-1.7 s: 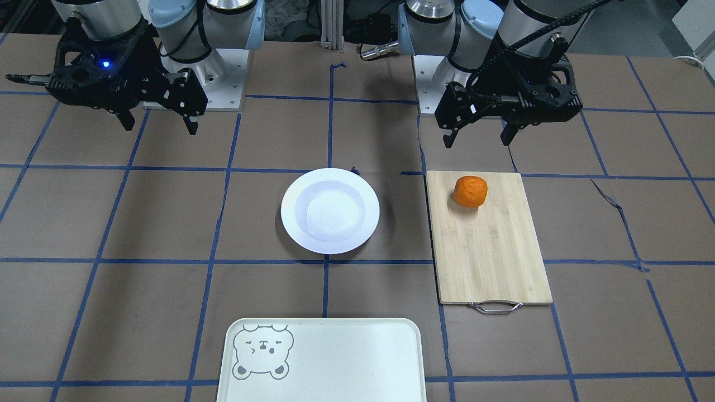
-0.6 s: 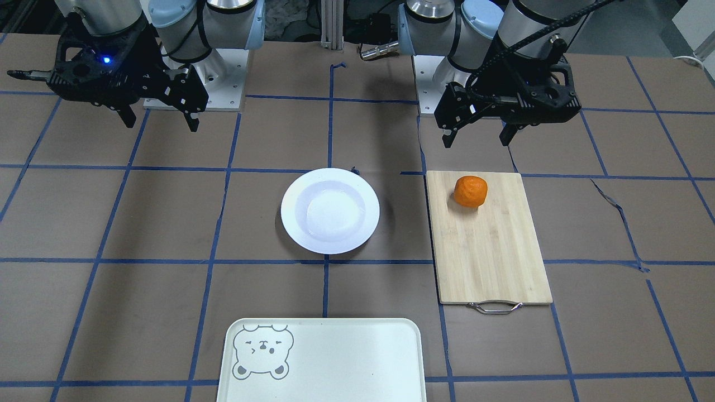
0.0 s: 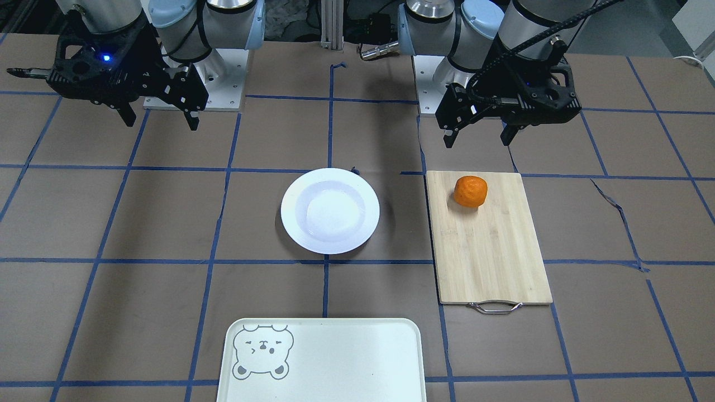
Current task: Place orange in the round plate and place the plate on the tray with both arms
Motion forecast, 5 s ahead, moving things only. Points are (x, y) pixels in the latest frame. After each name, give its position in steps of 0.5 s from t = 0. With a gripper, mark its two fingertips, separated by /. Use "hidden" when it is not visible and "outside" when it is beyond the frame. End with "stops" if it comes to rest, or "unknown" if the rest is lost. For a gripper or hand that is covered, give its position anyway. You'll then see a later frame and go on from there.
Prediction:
orange: (470, 191) (470, 191) (470, 191) (470, 191) (470, 191) (470, 191) (455, 193) (429, 197) (396, 202) (362, 206) (327, 211)
robot's left gripper: (501, 142)/(450, 144) (502, 142)/(451, 144) (500, 159)/(451, 163) (495, 188)/(452, 192) (496, 194)/(457, 196) (489, 193)/(454, 191) (483, 196)/(455, 194) (453, 199)/(423, 202) (372, 192)/(343, 196) (349, 199)/(320, 203) (354, 201)/(316, 205)
robot's right gripper: (194, 127)/(136, 123) (193, 127)/(135, 123) (193, 127)/(134, 123) (192, 127)/(133, 123) (192, 127)/(133, 123) (192, 127)/(133, 124) (192, 127)/(133, 124) (192, 127)/(134, 124) (192, 128)/(133, 124) (190, 129)/(131, 126) (176, 135)/(115, 132)

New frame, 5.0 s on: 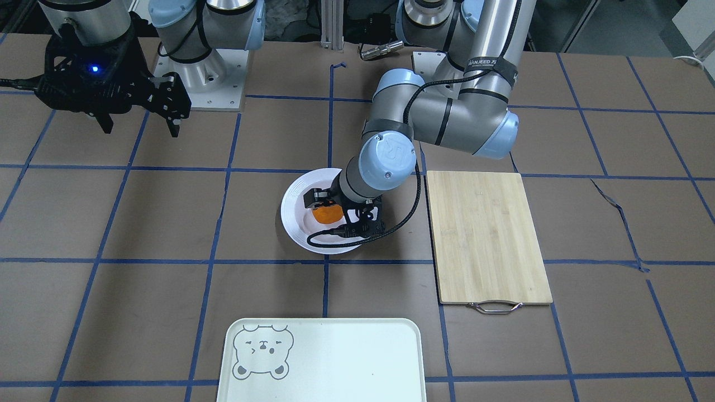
robot's left gripper: (354, 201)/(316, 205) (401, 204)/(355, 208) (462, 171)/(409, 175) (497, 155)/(445, 156) (511, 144)/(461, 148) stops
robot's right gripper: (176, 135)/(115, 132) (179, 166)/(125, 165) (219, 199)/(178, 202) (255, 224)/(223, 230) (281, 228)/(250, 241) (302, 215)/(274, 230) (309, 219)/(285, 233) (307, 223)/(293, 232) (309, 221)/(294, 230) (312, 220)/(299, 228) (307, 225)/(304, 226)

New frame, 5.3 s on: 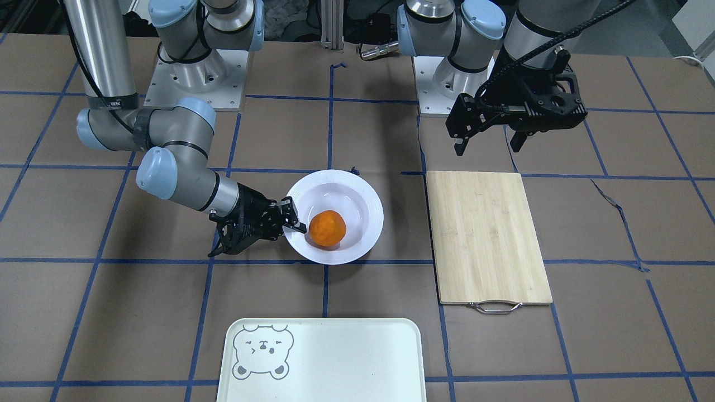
orange: (327, 228) (323, 251) (320, 275) (316, 367) (311, 393) (311, 380) (312, 367) (311, 371) stops
white round plate: (333, 217) (332, 255) (332, 294) (329, 355) (328, 376) stops
robot's right gripper: (306, 230)/(303, 232) (301, 254)/(298, 256) (298, 300)/(295, 302) (293, 371)/(290, 371) (292, 395)/(289, 396) (292, 396)/(282, 397) (273, 397)/(235, 400) (223, 337)/(175, 336) (189, 215)/(137, 211) (191, 174)/(139, 169) (192, 153)/(139, 148)

